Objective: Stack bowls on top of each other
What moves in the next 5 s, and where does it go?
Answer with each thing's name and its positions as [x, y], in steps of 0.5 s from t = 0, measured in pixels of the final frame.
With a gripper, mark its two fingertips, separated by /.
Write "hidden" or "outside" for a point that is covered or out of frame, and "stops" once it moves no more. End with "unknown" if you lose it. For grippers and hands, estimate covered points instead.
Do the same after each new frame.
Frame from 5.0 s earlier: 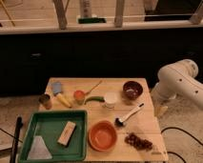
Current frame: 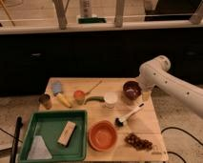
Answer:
robot gripper: [133, 82]/[145, 101] [133, 83]/[145, 101] [133, 83]/[145, 101] [133, 83]/[145, 102] [133, 83]/[145, 102] [133, 84]/[144, 102] [133, 84]/[144, 102] [133, 84]/[144, 102] [134, 85]/[144, 103] [133, 85]/[143, 102] [133, 87]/[141, 100]

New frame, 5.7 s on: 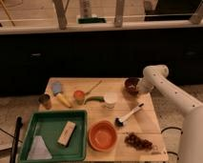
dark purple bowl: [134, 86] [133, 87] [131, 88] [130, 89] [128, 90] [127, 91] [125, 92] [124, 93] [122, 94] [121, 96] [119, 99]
robot gripper: [137, 89]/[139, 92] [136, 90]/[138, 93] [135, 91]/[137, 94] [134, 92]/[136, 95] [133, 94]/[135, 97] [132, 95]/[134, 98] [131, 96]/[133, 99] [130, 97]/[132, 100] [129, 99]/[130, 101] [128, 101]/[129, 103] [126, 104]/[128, 107]

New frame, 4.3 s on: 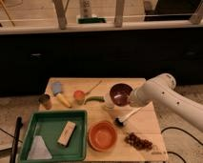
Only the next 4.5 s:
dark purple bowl: [121, 95] [120, 98] [118, 101] [117, 105] [115, 108] [114, 111] [112, 114] [110, 118] [109, 121] [108, 124]
robot gripper: [128, 99]/[130, 102] [127, 102]/[128, 105] [125, 106]/[127, 109] [124, 109]/[126, 112] [123, 112]/[125, 115] [121, 115]/[123, 118] [120, 119]/[122, 122] [119, 122]/[121, 125] [117, 125]/[119, 128] [116, 128]/[118, 131]

